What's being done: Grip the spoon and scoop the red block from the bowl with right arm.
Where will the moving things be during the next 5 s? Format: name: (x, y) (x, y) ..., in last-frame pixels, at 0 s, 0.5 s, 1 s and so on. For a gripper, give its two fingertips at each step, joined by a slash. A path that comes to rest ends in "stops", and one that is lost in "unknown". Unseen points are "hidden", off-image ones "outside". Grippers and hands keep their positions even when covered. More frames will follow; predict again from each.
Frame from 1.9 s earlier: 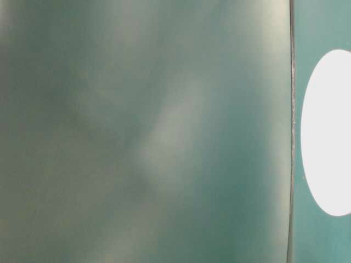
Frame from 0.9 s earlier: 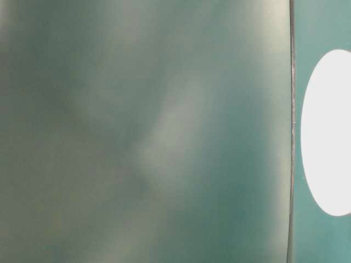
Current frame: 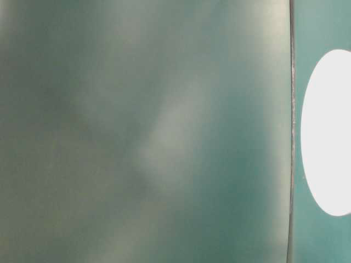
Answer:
red plastic spoon: hidden hidden hidden hidden hidden hidden hidden hidden hidden (273, 23) (206, 38)

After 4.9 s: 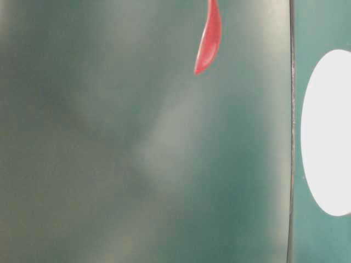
red plastic spoon: (210, 36) (193, 47) (229, 68) (250, 84) (297, 82) (324, 77) (332, 77) (336, 97) (331, 118) (314, 143) (309, 143)
black robot gripper: outside outside (203, 33)/(210, 28) (221, 54)/(227, 49) (266, 57)/(270, 52) (296, 56)/(299, 51) (311, 61)/(313, 56) (319, 81)/(320, 76) (313, 100)/(315, 95) (289, 118)/(292, 113) (286, 115)/(289, 111)

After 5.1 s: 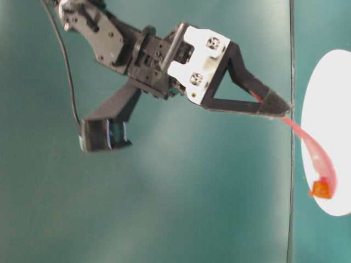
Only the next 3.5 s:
red plastic spoon: (308, 142) (254, 134) (244, 129) (206, 127) (202, 120) (199, 114) stops
small red block: (321, 190) (252, 161) (239, 155) (200, 154) (196, 148) (193, 142) stops
black robot gripper: (286, 114)/(290, 110) (243, 101)/(249, 97) (234, 91)/(241, 88) (195, 88)/(203, 84) (191, 82)/(198, 78) (186, 75)/(193, 72) stops

